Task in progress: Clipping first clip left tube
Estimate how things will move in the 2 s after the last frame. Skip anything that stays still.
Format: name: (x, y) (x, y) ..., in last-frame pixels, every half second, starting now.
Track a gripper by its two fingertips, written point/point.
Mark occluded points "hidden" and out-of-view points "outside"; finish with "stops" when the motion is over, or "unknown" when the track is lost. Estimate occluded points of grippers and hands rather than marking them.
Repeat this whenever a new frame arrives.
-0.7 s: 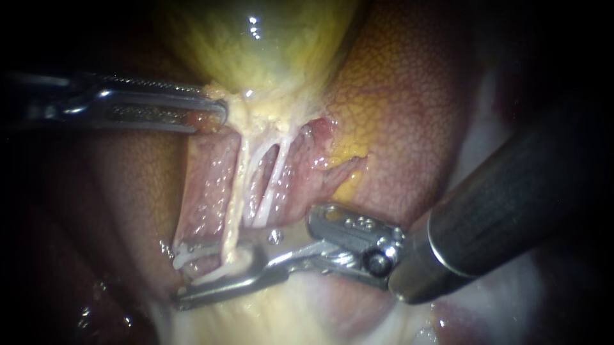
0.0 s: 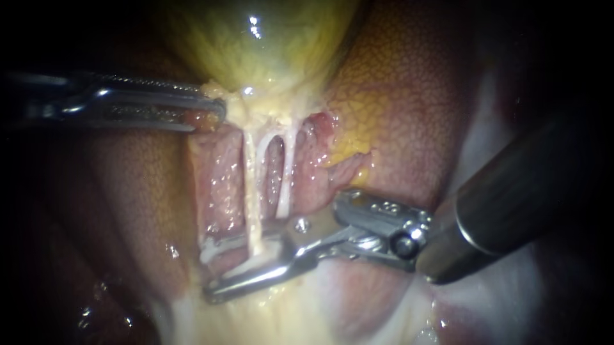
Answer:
white surgical clip: (245, 256) (253, 261) (260, 285) (247, 284) (243, 280)
cream-colored tube: (252, 196) (256, 198) (259, 210) (251, 208) (251, 206)
right gripper: (202, 247)/(207, 296) (206, 259)/(229, 310) (215, 286)/(241, 330) (203, 295)/(215, 319) (200, 291)/(211, 312)

